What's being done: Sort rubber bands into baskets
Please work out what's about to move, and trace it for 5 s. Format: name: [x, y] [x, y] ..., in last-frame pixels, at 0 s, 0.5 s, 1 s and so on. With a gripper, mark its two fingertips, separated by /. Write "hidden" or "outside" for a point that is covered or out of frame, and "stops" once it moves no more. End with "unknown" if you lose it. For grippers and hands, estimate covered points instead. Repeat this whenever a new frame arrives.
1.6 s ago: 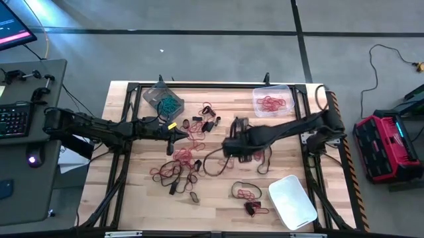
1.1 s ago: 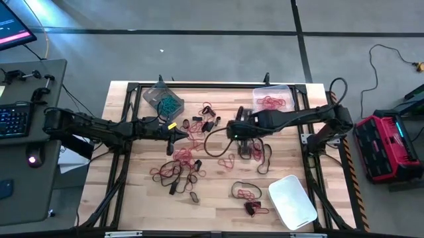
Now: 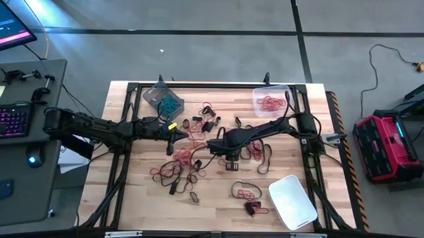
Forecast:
red rubber band: [226, 163] hidden hidden hidden hidden hidden hidden [268, 105] stops
robot's right gripper: [231, 156]/[231, 153] [230, 156]/[230, 156] [233, 140]/[233, 140] [250, 122]/[250, 122] [259, 118]/[259, 118] [274, 106]/[274, 106] [276, 91]/[276, 91] [280, 84]/[280, 84] [280, 86]/[280, 86] [269, 95]/[269, 95] [273, 102]/[276, 100]

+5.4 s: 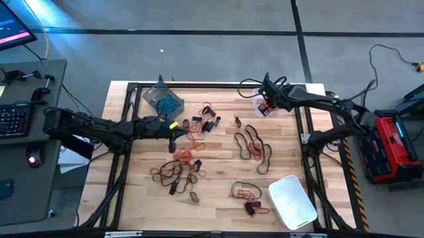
red rubber band: [195, 129] [195, 129] [195, 129] [195, 129] hidden hidden [201, 132] [209, 134] [214, 134] [216, 135] [218, 137]
robot's left gripper: [189, 132]/[189, 132] [189, 132]/[189, 132] [189, 132]/[189, 132] [189, 124]/[188, 129] [188, 119]/[185, 123] [186, 123]/[186, 123] [195, 123]/[195, 123] [210, 123]/[210, 123] [216, 126]/[216, 126] [217, 128]/[217, 128] [216, 129]/[216, 135]
robot's right gripper: [270, 100]/[271, 99] [244, 106]/[244, 106] [236, 124]/[236, 124] [237, 128]/[237, 128] [237, 129]/[237, 129] [237, 129]/[237, 129] [236, 134]/[236, 134] [229, 139]/[230, 137] [211, 138]/[215, 128] [212, 133]/[213, 133] [214, 136]/[214, 135]

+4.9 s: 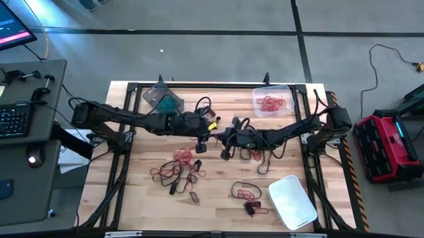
red rubber band: [217, 138] [221, 133] hidden hidden hidden hidden hidden [268, 100] stops
robot's left gripper: [217, 129]/[217, 134] [210, 127]/[210, 134] [206, 128]/[207, 134] [206, 128]/[207, 134] [206, 130]/[207, 137] [204, 132]/[204, 138] [199, 135]/[199, 139] [192, 134]/[192, 136] [193, 135]/[193, 139] [193, 135]/[193, 139] [193, 140]/[193, 140]
robot's right gripper: [214, 136]/[214, 135] [221, 128]/[221, 128] [254, 99]/[254, 99] [270, 89]/[270, 89] [269, 95]/[269, 95] [265, 98]/[269, 95] [254, 101]/[255, 101] [244, 119]/[244, 119] [243, 122]/[243, 122] [243, 122]/[243, 122] [239, 129]/[239, 129]

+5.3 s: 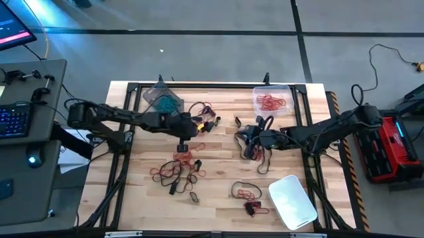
red rubber band: [200, 134] [204, 137] [207, 138] [210, 139] hidden hidden hidden hidden hidden [266, 100] [266, 100]
robot's left gripper: [195, 136]/[195, 136] [201, 136]/[201, 136] [206, 137]/[206, 137] [207, 137]/[207, 137] [206, 132]/[206, 136] [206, 131]/[206, 137] [206, 132]/[206, 137] [206, 132]/[206, 137] [203, 133]/[203, 138] [199, 125]/[200, 130] [196, 123]/[197, 128]
robot's right gripper: [236, 135]/[237, 133] [221, 143]/[223, 135] [211, 141]/[213, 135] [211, 136]/[211, 135] [219, 124]/[220, 124] [253, 98]/[253, 98] [269, 90]/[269, 90] [272, 94]/[273, 93] [271, 93]/[272, 92] [256, 107]/[256, 107] [255, 109]/[255, 109]

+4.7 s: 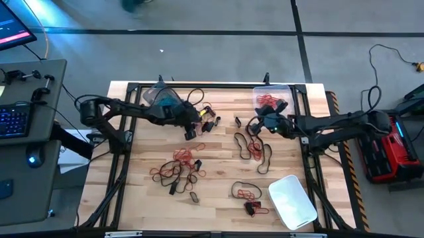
red rubber band: [200, 126] [200, 126] [200, 126] [200, 126] [200, 126] [200, 126] [201, 127] [203, 129] [207, 132] [213, 138] [215, 140]
robot's left gripper: [196, 121]/[198, 125] [197, 123]/[198, 127] [196, 126]/[196, 126] [195, 127]/[196, 128] [194, 124]/[194, 127] [193, 126]/[193, 126] [196, 119]/[196, 119] [201, 124]/[201, 124] [209, 129]/[209, 129] [214, 137]/[214, 137] [215, 140]/[215, 140]
robot's right gripper: [255, 109]/[255, 109] [255, 109]/[255, 109] [255, 109]/[255, 109] [255, 109]/[255, 109] [254, 110]/[254, 110] [254, 111]/[254, 111] [247, 119]/[247, 119] [233, 135]/[234, 134] [219, 137]/[221, 130] [217, 140]/[218, 133] [217, 142]/[217, 140]

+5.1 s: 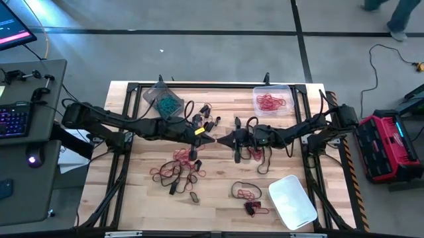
red rubber band: [215, 140] [215, 143] [214, 147] [217, 144] [225, 134] hidden hidden hidden [263, 101] stops
robot's left gripper: [215, 140]/[215, 140] [214, 141]/[214, 141] [215, 143]/[215, 143] [215, 141]/[215, 144] [212, 132]/[213, 139] [211, 128]/[211, 135] [208, 128]/[209, 135] [202, 131]/[203, 137] [201, 131]/[202, 135] [200, 132]/[200, 134] [201, 134]/[201, 134]
robot's right gripper: [217, 141]/[217, 140] [217, 145]/[218, 139] [212, 142]/[213, 136] [213, 139]/[213, 139] [230, 122]/[230, 122] [264, 94]/[264, 94] [270, 92]/[271, 92] [268, 94]/[271, 92] [254, 104]/[254, 104] [247, 120]/[247, 120] [247, 128]/[247, 128]

